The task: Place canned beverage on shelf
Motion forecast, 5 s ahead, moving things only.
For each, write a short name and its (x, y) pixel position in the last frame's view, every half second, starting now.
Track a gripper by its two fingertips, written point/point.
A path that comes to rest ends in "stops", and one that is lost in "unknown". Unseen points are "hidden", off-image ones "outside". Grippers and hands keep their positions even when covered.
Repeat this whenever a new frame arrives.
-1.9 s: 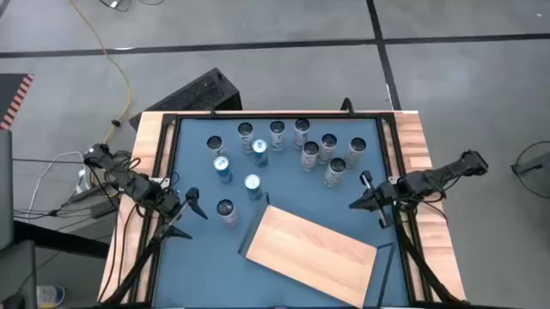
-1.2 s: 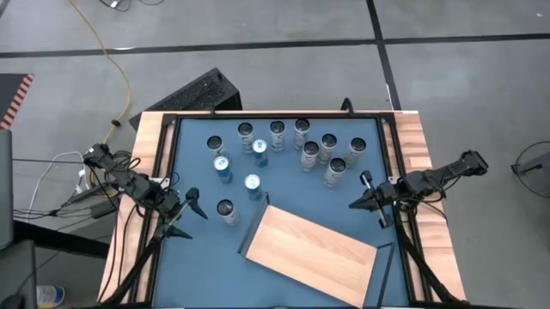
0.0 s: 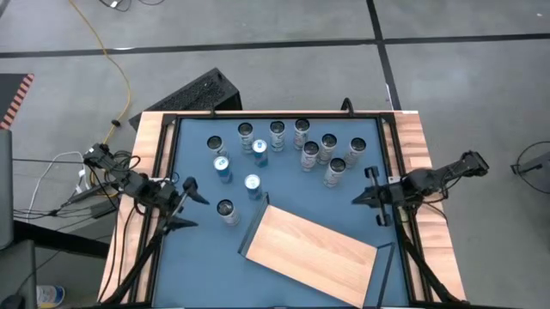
robot's left gripper: (209, 205)/(198, 225) (211, 194)/(204, 214) (207, 190)/(200, 211) (192, 177)/(180, 197) (185, 172)/(173, 194) (185, 172)/(172, 193) (186, 169)/(174, 190) (190, 171)/(180, 192) (189, 176)/(178, 198) (189, 180)/(177, 202) (185, 179)/(172, 202)
robot's right gripper: (352, 201)/(352, 201) (375, 182)/(375, 182) (373, 167)/(373, 167) (381, 138)/(381, 138) (363, 128)/(363, 128) (356, 129)/(356, 129) (342, 140)/(342, 140) (338, 133)/(338, 133) (335, 134)/(335, 134) (326, 140)/(326, 140) (326, 147)/(331, 138)

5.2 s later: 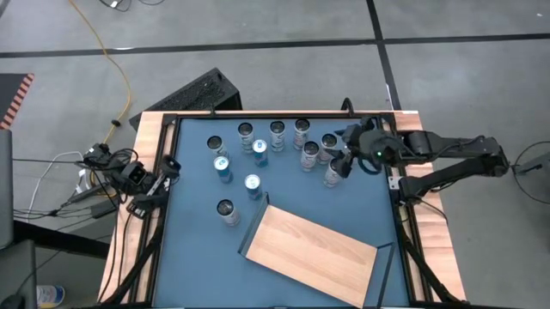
silver can with black lid: (309, 156) (309, 156) (309, 156) (309, 156) (309, 156) (309, 156) (309, 156) (309, 156) (309, 156) (302, 170) (292, 186)
robot's left gripper: (179, 176)/(164, 199) (180, 172)/(169, 196) (185, 175)/(175, 199) (186, 173)/(177, 197) stops
robot's right gripper: (324, 148)/(333, 132) (316, 150)/(320, 132) (309, 154)/(312, 138) (308, 149)/(310, 132) (308, 154)/(312, 134) (307, 155)/(310, 136) (308, 158)/(311, 139) (306, 160)/(309, 142) (309, 158)/(311, 146) (300, 157)/(304, 145) (295, 186)/(300, 172)

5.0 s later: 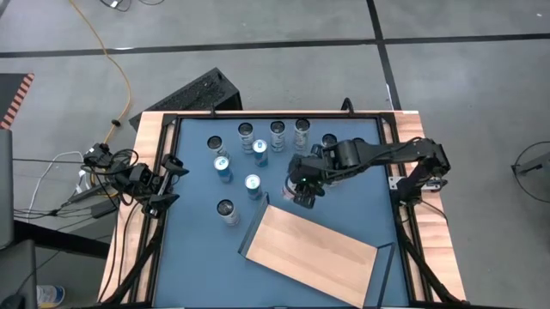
silver can with black lid: (292, 186) (282, 191) (276, 198) (277, 201) (277, 202) (276, 203) (276, 204) stops
robot's right gripper: (295, 186)/(300, 172) (288, 194)/(292, 180) (287, 200)/(292, 185) (284, 210)/(287, 196) (279, 209)/(282, 195) (278, 207)/(281, 192) (278, 210)/(281, 195) (276, 215)/(279, 198) (274, 216)/(278, 195) (277, 215)/(281, 193) (279, 213)/(283, 190)

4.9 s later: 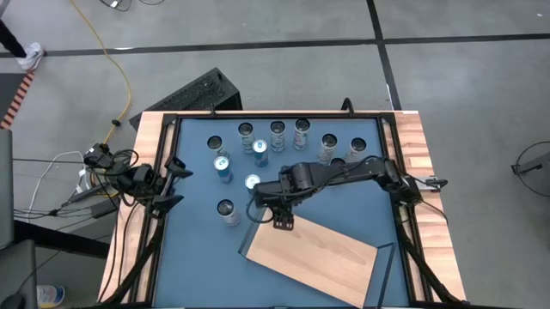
robot's left gripper: (193, 175)/(185, 197) (202, 175)/(197, 196) (217, 181)/(219, 204) (224, 190)/(228, 213) (214, 190)/(218, 213) (207, 186)/(213, 207) stops
robot's right gripper: (279, 214)/(282, 191) (286, 206)/(290, 181) (286, 203)/(290, 178) (284, 204)/(286, 178) (238, 206)/(237, 179) (224, 213)/(220, 188) (218, 219)/(213, 195) (222, 221)/(217, 198) (225, 219)/(220, 198) (226, 217)/(222, 200) (226, 211)/(224, 199)

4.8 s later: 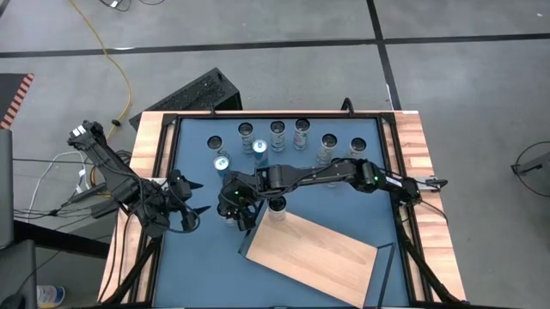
silver can with black lid: (229, 212) (233, 192) (246, 172) (279, 157) (294, 194) (287, 225) (275, 233) (269, 234) (266, 235) stops
robot's left gripper: (205, 187)/(211, 207) (205, 186)/(211, 207) (205, 184)/(211, 204) (205, 182)/(212, 202) (205, 181)/(212, 201) (205, 180)/(212, 200) (205, 177)/(213, 197) (206, 176)/(214, 195) (209, 182)/(216, 200) stops
robot's right gripper: (227, 212)/(224, 200) (228, 203)/(227, 191) (236, 177)/(239, 165) (278, 154)/(287, 142) (298, 191)/(307, 181) (288, 225)/(298, 215) (269, 230)/(278, 220) (267, 232)/(275, 221) (255, 239)/(263, 229) (261, 225)/(270, 216) (260, 222)/(269, 212)

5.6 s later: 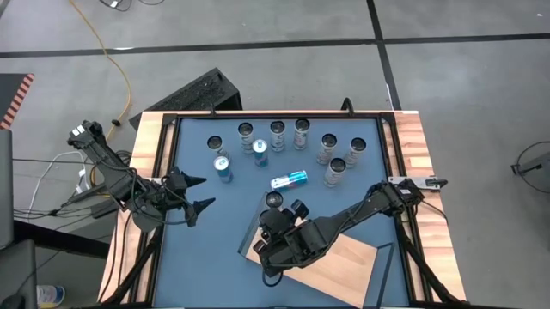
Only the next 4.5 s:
robot's right gripper: (264, 224)/(273, 215) (269, 225)/(278, 216) (266, 224)/(275, 215) (264, 223)/(273, 214) (263, 224)/(274, 214) (261, 227)/(272, 213) (260, 229)/(272, 214) (267, 226)/(279, 211) (281, 189)/(294, 175) (294, 128)/(306, 115)

